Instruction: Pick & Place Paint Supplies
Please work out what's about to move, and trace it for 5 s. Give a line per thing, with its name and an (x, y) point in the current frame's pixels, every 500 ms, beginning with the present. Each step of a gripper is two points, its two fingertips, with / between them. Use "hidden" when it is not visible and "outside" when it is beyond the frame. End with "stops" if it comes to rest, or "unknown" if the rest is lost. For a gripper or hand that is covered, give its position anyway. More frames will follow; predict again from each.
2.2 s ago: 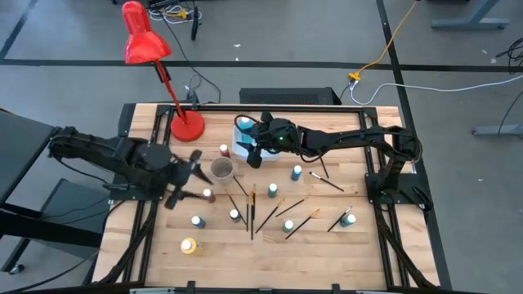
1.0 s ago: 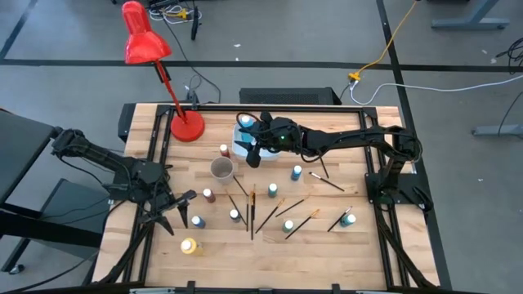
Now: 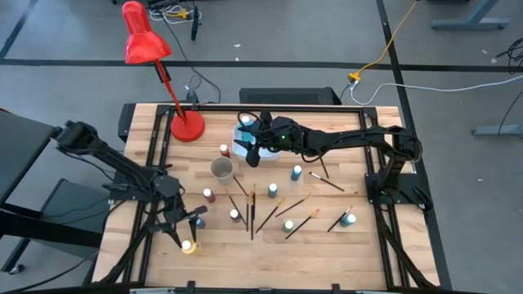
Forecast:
large yellow paint bottle: (191, 247) (197, 245) (202, 244) (213, 231) (233, 200) (253, 169) (265, 148) (262, 136) (260, 132) stops
robot's left gripper: (195, 243)/(182, 249) (197, 244)/(184, 249) (195, 244)/(188, 248) (209, 235)/(202, 240) (232, 204)/(227, 211) (251, 160)/(249, 168) (267, 137)/(267, 144) (262, 124)/(265, 131) (260, 121)/(263, 126) (258, 120)/(262, 125) (255, 118)/(260, 123)
robot's right gripper: (234, 140)/(238, 129) (234, 140)/(238, 129) (234, 140)/(238, 129) (239, 143)/(243, 132) (272, 134)/(277, 122) (291, 132)/(297, 122) (291, 130)/(297, 120) (293, 126)/(300, 116) (289, 129)/(295, 119) (288, 130)/(294, 120) (286, 133)/(292, 122)

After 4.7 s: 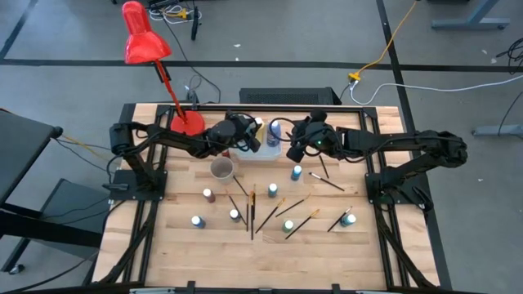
robot's left gripper: (256, 119)/(261, 124) (256, 119)/(260, 125) (253, 117)/(258, 122) (247, 113)/(255, 120) (251, 102)/(261, 110) (254, 109)/(263, 120) (238, 118)/(246, 130) stops
robot's right gripper: (286, 132)/(293, 122) (286, 133)/(293, 123) (286, 132)/(293, 123) (284, 138)/(290, 128) (284, 140)/(290, 130) (280, 145)/(285, 136) (278, 138)/(279, 137) (274, 136)/(275, 136) (273, 132)/(273, 132) (272, 133)/(272, 133) (276, 125)/(276, 125)

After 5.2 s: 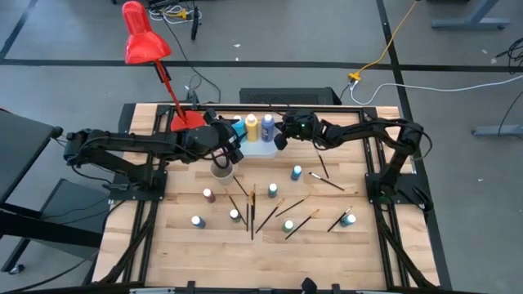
small teal paint bottle: (272, 190) (272, 190) (272, 190) (272, 190) (272, 190) (270, 188) (268, 186) (261, 183) (266, 138) (275, 134) (274, 133)
robot's left gripper: (239, 120)/(247, 132) (239, 120)/(247, 132) (243, 129)/(249, 142) (245, 149)/(248, 162) (246, 153)/(248, 166) (246, 153)/(248, 166) (246, 152)/(248, 166) (246, 152)/(248, 166) (247, 149)/(250, 163) stops
robot's right gripper: (274, 125)/(274, 125) (270, 128)/(270, 128) (274, 125)/(274, 125) (275, 147)/(275, 146) (274, 182)/(272, 173) (271, 195)/(268, 183) (270, 192)/(269, 183) (261, 183)/(260, 177) (267, 138)/(270, 132) (271, 131)/(274, 126) (271, 130)/(275, 125)

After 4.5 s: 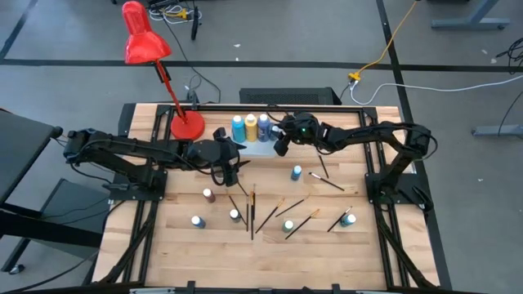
robot's left gripper: (246, 147)/(250, 160) (246, 147)/(250, 160) (246, 147)/(250, 160) (246, 147)/(250, 160) (246, 147)/(250, 160) (246, 147)/(250, 160) (246, 148)/(250, 161) (244, 168)/(244, 182) (231, 187)/(228, 201) (221, 191)/(218, 204) (217, 192)/(213, 204)

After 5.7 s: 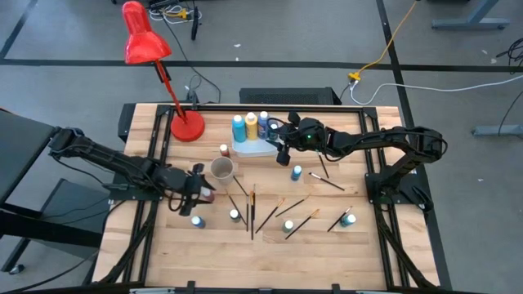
small maroon paint bottle: (208, 195) (209, 194) (210, 194) (211, 194) (228, 172) (237, 144) (240, 138) stops
robot's left gripper: (215, 190)/(212, 203) (211, 183)/(211, 195) (211, 183)/(211, 195) (212, 186)/(212, 192) (225, 168)/(226, 176) (235, 136)/(239, 142) (236, 135)/(240, 140) (235, 136)/(240, 140) (238, 135)/(242, 141) (239, 133)/(244, 139) (229, 133)/(233, 141)

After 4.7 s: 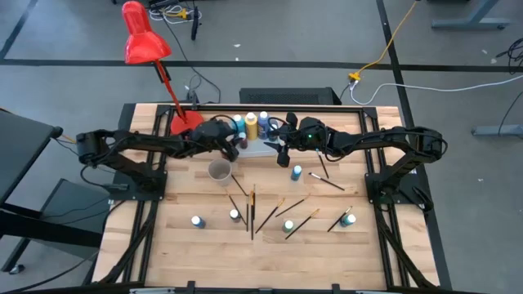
small red paint bottle: (225, 152) (225, 152) (225, 152) (226, 151) (228, 147) (233, 142) (238, 140) (238, 142) stops
translucent plastic cup: (220, 172) (220, 173) (223, 176) (224, 180) (223, 189) (222, 194) stops
robot's left gripper: (238, 132)/(243, 139) (222, 137)/(226, 145) (224, 145)/(228, 153) (226, 145)/(229, 150) (226, 144)/(229, 149) (228, 129)/(231, 135) (237, 131)/(240, 137) (239, 135)/(242, 140) (236, 131)/(240, 137) (235, 130)/(239, 137) (234, 124)/(240, 131)

